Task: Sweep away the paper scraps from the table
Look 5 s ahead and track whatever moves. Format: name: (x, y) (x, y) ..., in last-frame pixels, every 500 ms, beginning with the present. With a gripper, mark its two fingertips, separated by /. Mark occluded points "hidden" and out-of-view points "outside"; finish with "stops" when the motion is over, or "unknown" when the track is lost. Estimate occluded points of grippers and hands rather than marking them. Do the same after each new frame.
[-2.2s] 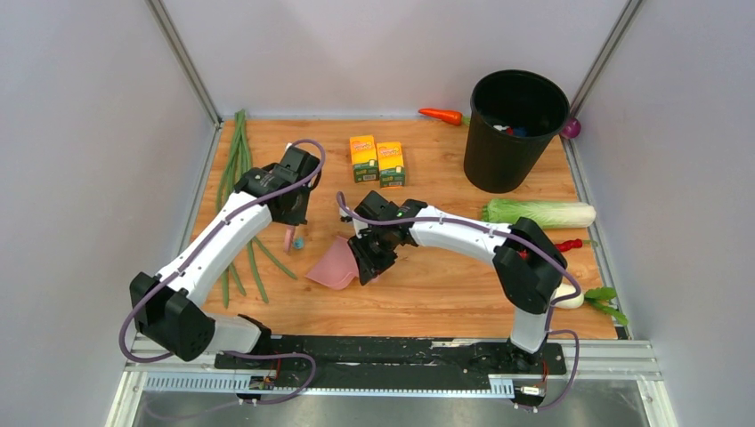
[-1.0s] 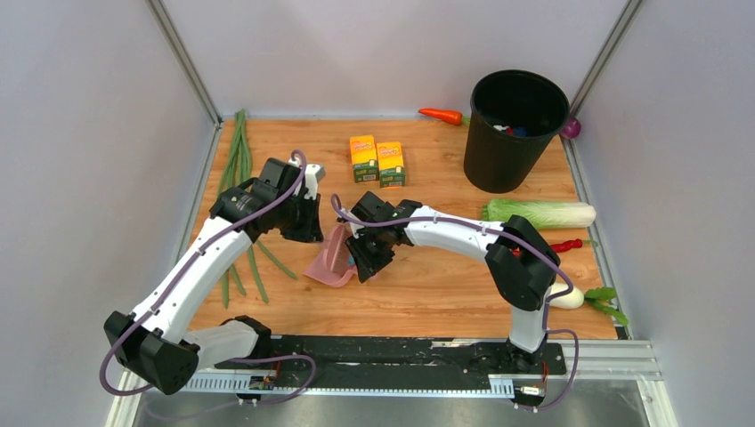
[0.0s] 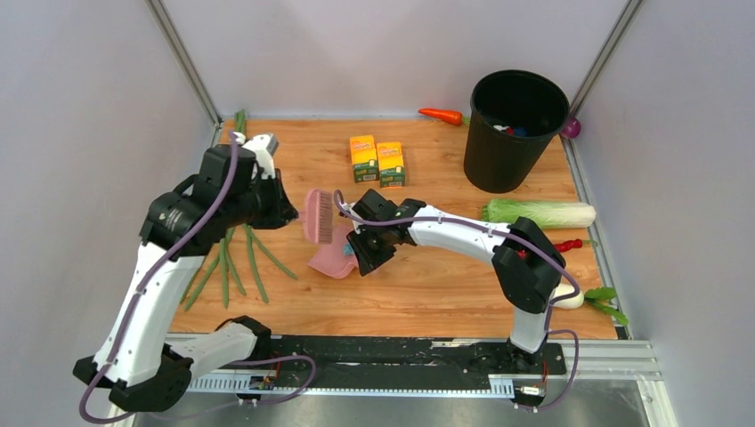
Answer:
pink hand brush: (313, 216) (285, 194) (270, 200) (277, 203) (277, 203) (276, 203) (272, 204) (273, 208) (277, 209) (281, 210) (282, 212)
pink dustpan: (337, 255) (333, 236) (329, 207) (344, 158) (402, 114) (460, 70) (488, 56) (507, 56) (530, 54) (541, 51) (524, 48)
blue paper scrap: (348, 250) (342, 233) (336, 205) (356, 168) (410, 126) (465, 84) hidden hidden hidden hidden hidden
robot's left gripper: (296, 214)/(296, 214) (264, 199)/(264, 199) (251, 209)/(251, 209) (258, 209)/(258, 209) (258, 207)/(258, 207) (253, 213)/(253, 213) (246, 217)/(246, 217) (249, 219)/(249, 219) (254, 218)/(254, 218) (260, 217)/(260, 217) (261, 219)/(261, 219)
robot's right gripper: (363, 273)/(370, 268) (357, 259)/(364, 255) (350, 237)/(358, 233) (363, 195)/(372, 193) (401, 143)/(410, 144) (460, 106)/(467, 110) (491, 82)/(495, 89) (509, 84)/(508, 92) (524, 86)/(518, 92) (532, 79)/(525, 84) (516, 71)/(508, 75)

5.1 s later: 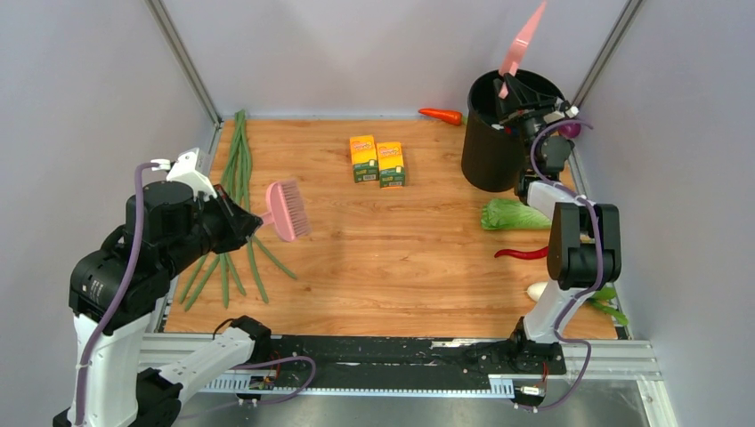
pink hand brush: (282, 212) (281, 213) (285, 220) (301, 225) (321, 239) (330, 251) (336, 255) stops
pink dustpan: (520, 47) (479, 53) (462, 74) (440, 158) (432, 229) (424, 233) (423, 234) (427, 236) stops
robot's left gripper: (260, 218)/(260, 218) (261, 220)/(261, 220) (267, 223)/(267, 223) (285, 231)/(285, 231) (303, 250)/(303, 250) (310, 261)/(310, 261) (311, 271)/(314, 266) (301, 272)/(312, 260) (296, 269)/(308, 258) (289, 267)/(307, 251) (265, 234)/(288, 219)
robot's right gripper: (508, 73)/(501, 77) (481, 84)/(476, 91) (461, 109)/(462, 116) (437, 207)/(444, 213) (430, 251)/(438, 255) (420, 262)/(428, 265) (418, 268)/(426, 270) (418, 270)/(435, 275) (418, 262)/(448, 269) (415, 241)/(449, 249) (408, 234)/(443, 240)

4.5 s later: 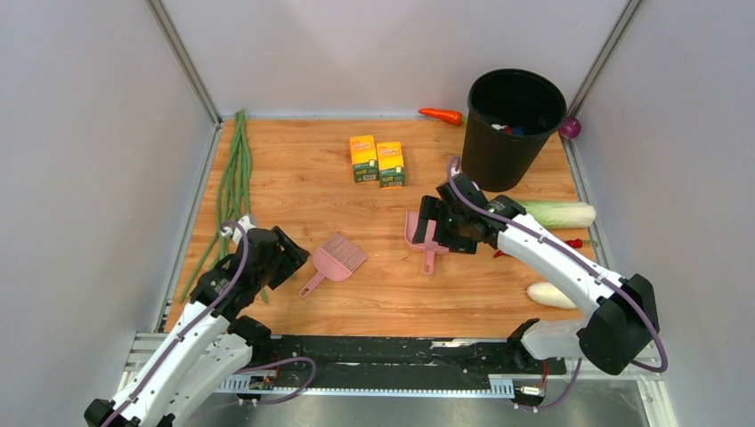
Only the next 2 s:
robot's left gripper: (289, 268)/(307, 253) (268, 238)/(291, 223) (238, 222)/(263, 211) (235, 233)/(260, 223) (238, 236)/(261, 226)
robot's right gripper: (415, 241)/(449, 249) (409, 235)/(444, 242) (397, 206)/(430, 209) (428, 179)/(457, 187) (437, 181)/(465, 192)

